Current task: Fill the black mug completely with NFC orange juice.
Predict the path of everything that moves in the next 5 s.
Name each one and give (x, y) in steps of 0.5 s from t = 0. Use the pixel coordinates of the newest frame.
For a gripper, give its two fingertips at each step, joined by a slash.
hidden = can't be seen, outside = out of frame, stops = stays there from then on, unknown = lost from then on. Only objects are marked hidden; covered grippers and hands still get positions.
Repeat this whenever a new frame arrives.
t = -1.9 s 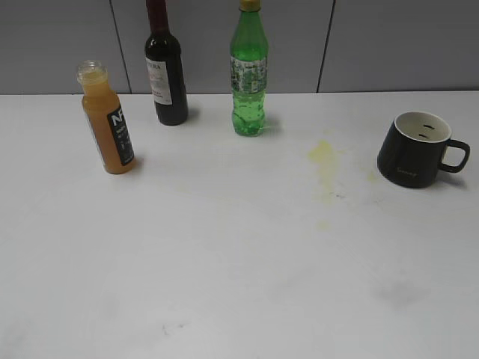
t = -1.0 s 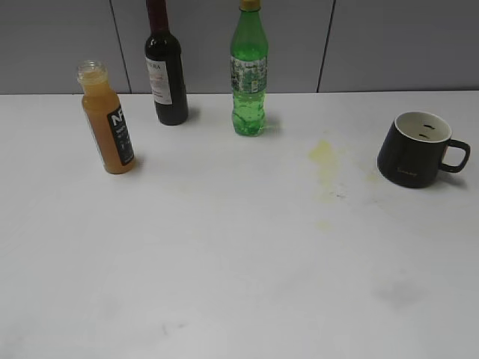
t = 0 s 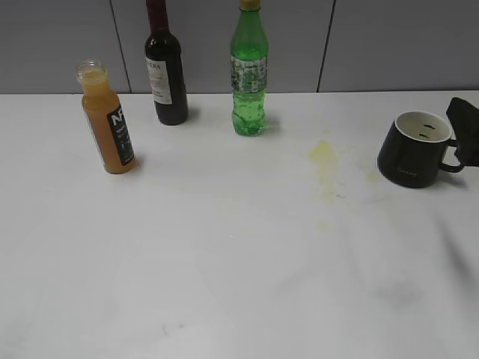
black mug: (419, 150) (419, 150) (419, 150) (419, 150) (419, 150) (419, 150) (419, 150) (419, 150) (420, 151) (417, 144) (328, 125)
robot's right gripper: (474, 99)/outside outside outside outside (475, 167)/outside outside (468, 160)/outside (465, 150)/outside (463, 147)/(473, 148) (463, 134)/(469, 133) (371, 84)/(376, 82)

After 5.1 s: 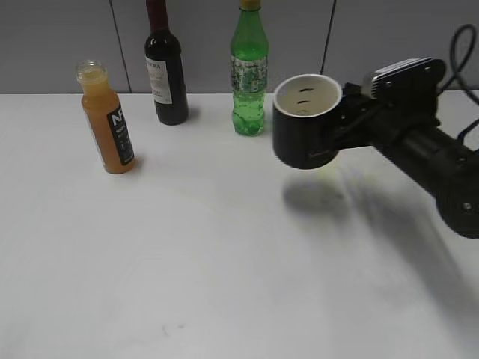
black mug: (311, 121) (272, 147) (234, 172) (226, 185) (226, 189) (224, 190) stops
robot's right gripper: (348, 87)/(353, 85) (268, 120)/(273, 118) (261, 141)/(265, 140) (262, 155)/(266, 154) (259, 162)/(269, 160) (259, 175)/(292, 170) (270, 190)/(310, 183) (298, 155)/(344, 144) (296, 198)/(340, 176) (388, 253)/(434, 221) outside

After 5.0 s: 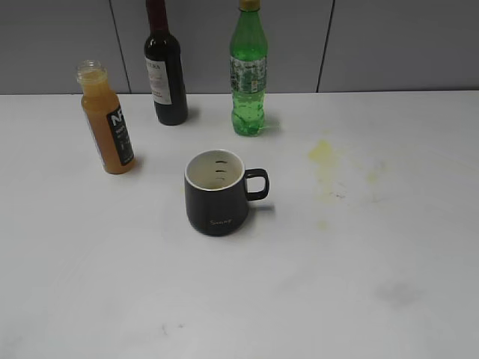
robot's left gripper: outside outside outside outside outside outside outside outside outside outside (1, 109)/(50, 121)

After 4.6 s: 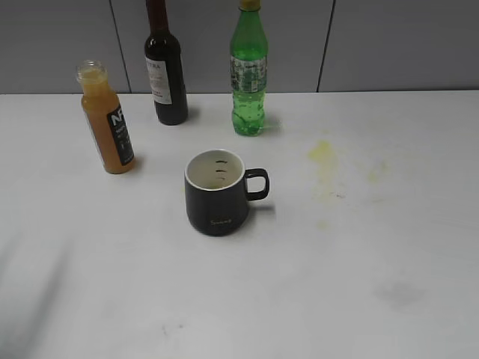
NFC orange juice bottle: (107, 120) (107, 120) (107, 120) (107, 120) (107, 119) (107, 117) (110, 114) (115, 114) (130, 115) (156, 120) (164, 127)
robot's left gripper: outside (15, 115)/(63, 128) (60, 127)/(102, 137) (86, 125)/(123, 136) (101, 118)/(135, 129) (111, 117)/(140, 127) (120, 117)/(143, 126) (124, 118)/(147, 127) (143, 115)/(165, 129) (172, 124)/(191, 142) (177, 131)/(195, 150)

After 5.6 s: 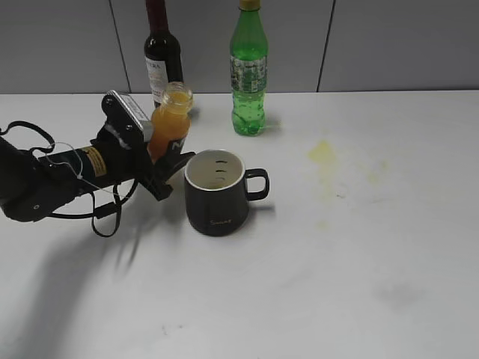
NFC orange juice bottle: (167, 129) (169, 130) (170, 132) (169, 133) (166, 123) (164, 119) (164, 119) (165, 120) (166, 121) stops
robot's left gripper: (177, 130)/(192, 154) (171, 120)/(185, 147) (175, 115)/(185, 144) (172, 107)/(179, 136) (166, 92)/(175, 121) (162, 88)/(170, 116) (161, 87)/(168, 115) (161, 87)/(167, 115) (162, 85)/(167, 113) stops

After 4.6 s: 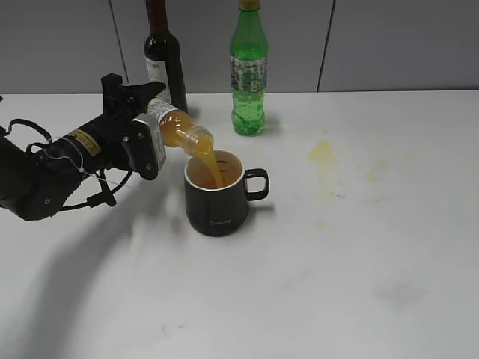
NFC orange juice bottle: (168, 122) (168, 122) (168, 122) (168, 121) (168, 121) (168, 120) (167, 112) (167, 102) (168, 103) (169, 107) (169, 108)
robot's left gripper: (163, 85)/(167, 112) (164, 83)/(166, 110) (165, 83)/(165, 108) (165, 81)/(165, 107) (165, 81)/(165, 106) (164, 80)/(165, 106) (162, 64)/(163, 91) (163, 56)/(164, 83) (169, 62)/(166, 87) stops

